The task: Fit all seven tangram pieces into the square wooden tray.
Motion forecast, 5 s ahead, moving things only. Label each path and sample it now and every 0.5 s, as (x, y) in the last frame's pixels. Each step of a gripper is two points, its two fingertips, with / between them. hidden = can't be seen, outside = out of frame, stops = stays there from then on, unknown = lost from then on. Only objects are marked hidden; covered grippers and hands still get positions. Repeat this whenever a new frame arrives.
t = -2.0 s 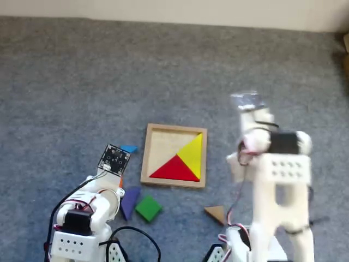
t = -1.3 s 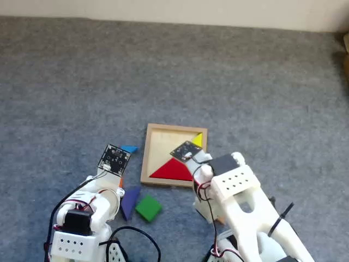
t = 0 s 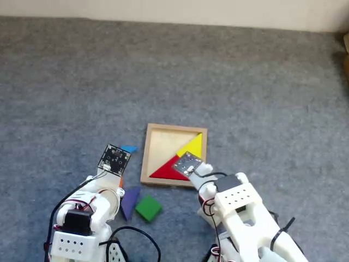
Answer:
right gripper: (214, 223)/(225, 213) (210, 214)/(221, 205) (200, 200)/(211, 191) (166, 163)/(177, 157) (152, 155)/(164, 152) (150, 159)/(162, 156) (153, 158)/(165, 155) (153, 158)/(165, 155) (154, 161)/(167, 155) (155, 158)/(168, 152) (164, 149)/(178, 145)

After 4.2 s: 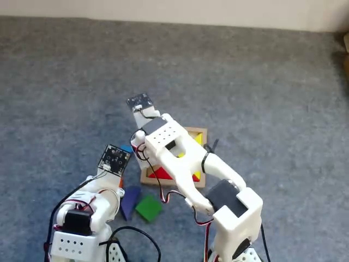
left gripper: (111, 198)/(106, 195) (111, 198)/(106, 195) (111, 198)/(106, 195) (111, 198)/(106, 195) (111, 198)/(106, 195) (111, 198)/(106, 195) (111, 198)/(106, 195) (111, 198)/(106, 195) (111, 196)/(106, 194) (110, 190)/(105, 188) (118, 196)/(110, 191)
right gripper: (154, 162)/(167, 155) (156, 155)/(169, 150) (180, 144)/(193, 141) (206, 134)/(221, 134) (217, 144)/(232, 143) (221, 162)/(236, 161) (223, 168)/(239, 169) (223, 177)/(236, 178) (225, 189)/(233, 189) stops

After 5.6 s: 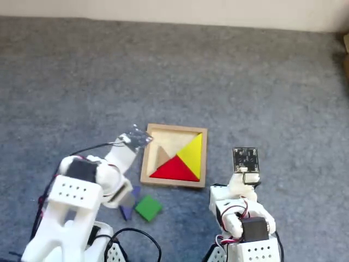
green square: (149, 208) (149, 208) (148, 209) hidden hidden hidden (175, 144) stops
left gripper: (130, 206)/(118, 197) (142, 210)/(128, 199) (155, 215)/(138, 201) (161, 203)/(147, 189) (170, 183)/(157, 170) (179, 159)/(165, 147) (182, 150)/(168, 138) (178, 149)/(166, 138) (174, 145)/(165, 137) (179, 148)/(169, 139) (183, 151)/(172, 140)

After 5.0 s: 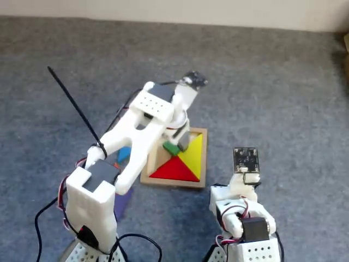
small brown triangle: (162, 157) (162, 157) (162, 157) (162, 157) (159, 159) (154, 163) stops
green square: (174, 145) (173, 145) (173, 145) (173, 145) (169, 148) (163, 153) stops
left gripper: (183, 151)/(172, 140) (180, 149)/(171, 140) (180, 144)/(172, 137) (182, 141)/(175, 136) (179, 145)/(173, 140) (172, 152)/(167, 146) (151, 151)/(146, 144) (130, 151)/(124, 145) (126, 160)/(117, 151) (132, 158)/(120, 146) (131, 158)/(120, 148)

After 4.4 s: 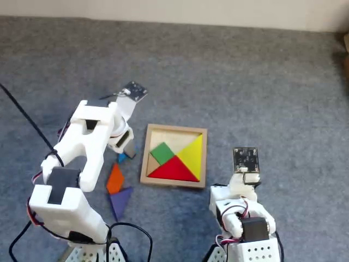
small blue triangle: (125, 153) (125, 154) (125, 154) (127, 153) (139, 151) (156, 150) (173, 148) (179, 146) stops
left gripper: (132, 158)/(119, 146) (131, 158)/(120, 147) (131, 158)/(121, 149) (133, 155)/(123, 148) (144, 152)/(134, 148) (160, 150)/(151, 148) (177, 148)/(167, 148) (184, 145)/(173, 147) (182, 137)/(169, 139) (179, 130)/(167, 132) (180, 134)/(169, 132)

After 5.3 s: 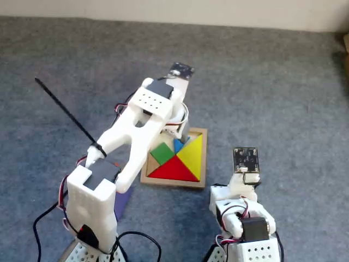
small blue triangle: (180, 144) (179, 144) (178, 144) (177, 143) (177, 143) (177, 142) (166, 258) (176, 229) stops
left gripper: (184, 143)/(173, 138) (181, 147)/(172, 140) (181, 148)/(171, 141) (182, 147)/(171, 140) (183, 146)/(172, 138) (184, 145)/(172, 137) (178, 136)/(168, 131) (162, 133)/(156, 129) (158, 140)/(152, 136) (166, 171)/(157, 164) (174, 202)/(162, 191)

